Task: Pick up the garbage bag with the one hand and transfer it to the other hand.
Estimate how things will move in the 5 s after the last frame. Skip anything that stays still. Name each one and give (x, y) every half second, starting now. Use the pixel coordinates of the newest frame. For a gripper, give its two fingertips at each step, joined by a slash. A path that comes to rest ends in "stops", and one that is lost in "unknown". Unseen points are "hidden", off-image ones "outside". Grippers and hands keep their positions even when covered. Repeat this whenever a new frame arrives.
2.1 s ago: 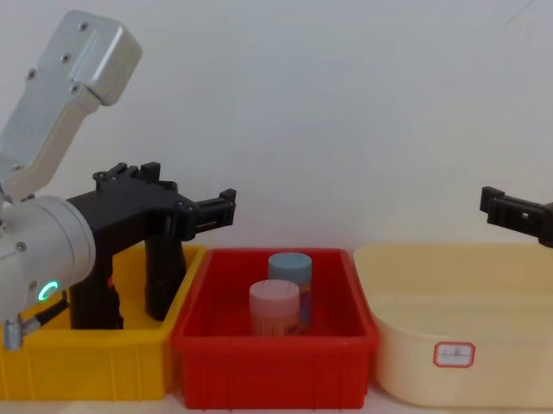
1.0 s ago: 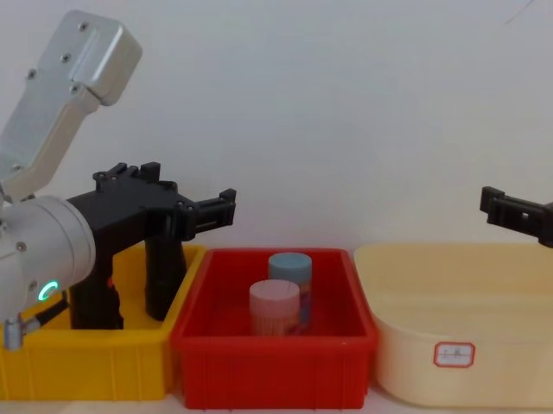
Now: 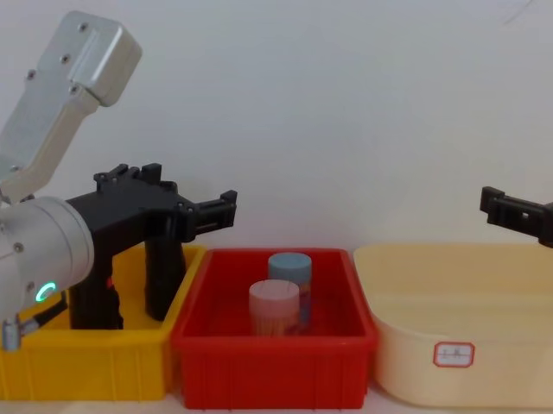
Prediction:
black garbage bag roll with label: (92, 280) (92, 280) (92, 280) (92, 280) (92, 280) (92, 280) (92, 280) (91, 280) (89, 275) (88, 211) (113, 139)
left gripper: (155, 176)/(231, 204) (114, 196)/(189, 226) (71, 218)/(144, 245) (30, 238)/(101, 264) (29, 235)/(99, 260) (38, 226)/(108, 250) (54, 221)/(120, 241) (69, 223)/(124, 240) (79, 220)/(117, 232) (78, 151)/(113, 162) (104, 71)/(136, 77)
right gripper: (484, 199)/(551, 184) (484, 199)/(551, 184) (484, 199)/(551, 184) (484, 199)/(551, 184) (484, 199)/(551, 184) (484, 199)/(551, 184) (484, 199)/(551, 184) (484, 199)/(551, 184) (482, 197)/(551, 181) (467, 169)/(540, 155) (436, 143)/(502, 128)

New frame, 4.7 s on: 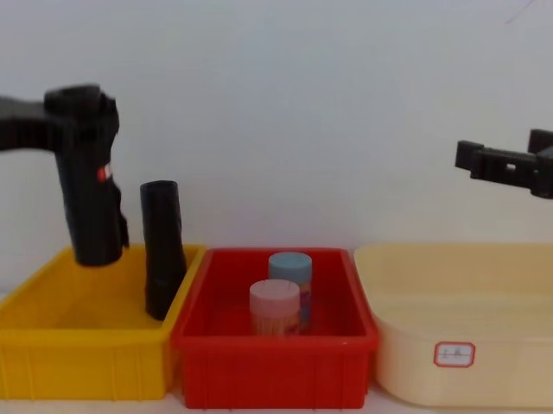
black garbage bag roll with label: (90, 175) (128, 114) (179, 88) (242, 116) (287, 135) (312, 122) (323, 116) (326, 115) (331, 98) (350, 71) (383, 59)
left gripper: (79, 113)/(113, 123) (121, 42)/(151, 46) (177, 6)/(205, 4) (247, 27)/(274, 27) (295, 47)/(323, 49) (319, 34)/(349, 31) (334, 26)/(366, 20) (339, 24)/(372, 17) (332, 30)/(381, 13) (301, 33)/(359, 11) (237, 28)/(289, 4)
right gripper: (459, 154)/(531, 141) (420, 136)/(482, 119) (372, 129)/(423, 109) (314, 144)/(358, 124) (281, 175)/(314, 155) (272, 201)/(304, 179) (270, 213)/(300, 192) (272, 212)/(301, 195) (276, 193)/(305, 180) (292, 163)/(320, 154) (324, 146)/(351, 140)

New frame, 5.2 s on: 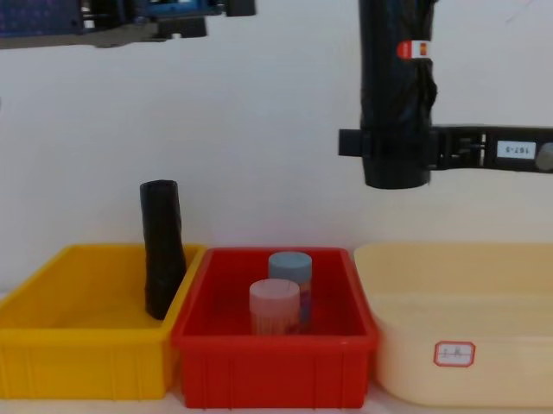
black garbage bag roll with label: (397, 59) (444, 79) (488, 115) (491, 251) (457, 304) (449, 309) stops
left gripper: (206, 26)/(255, 0) (137, 35)/(188, 9) (116, 54)/(144, 46) (103, 90)/(123, 89) (95, 107)/(115, 106) (93, 110)/(113, 110) stops
right gripper: (340, 142)/(365, 137) (389, 152)/(412, 146) (438, 176)/(458, 170) (466, 207)/(484, 201) (471, 220)/(490, 215) (436, 226)/(469, 218) (391, 232)/(441, 219) (348, 254)/(398, 230) (313, 266)/(361, 231) (286, 273)/(333, 239) (261, 282)/(305, 256)

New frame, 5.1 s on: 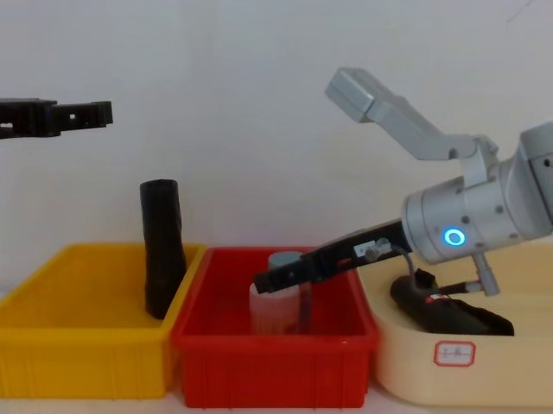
pink-lidded toothpick jar: (275, 318) (275, 318) (275, 318) (275, 317) (280, 299) (315, 238) (379, 177) (479, 206) (508, 239) (519, 273) (530, 306)
right gripper: (256, 284)/(299, 260) (238, 296)/(276, 275) (243, 309)/(270, 292) (246, 312)/(265, 297) (255, 292)/(269, 279) (291, 224)/(304, 214) (354, 158)/(366, 152) (452, 188)/(463, 181) (477, 195)/(499, 188) (483, 196)/(519, 191) (490, 197)/(539, 194)

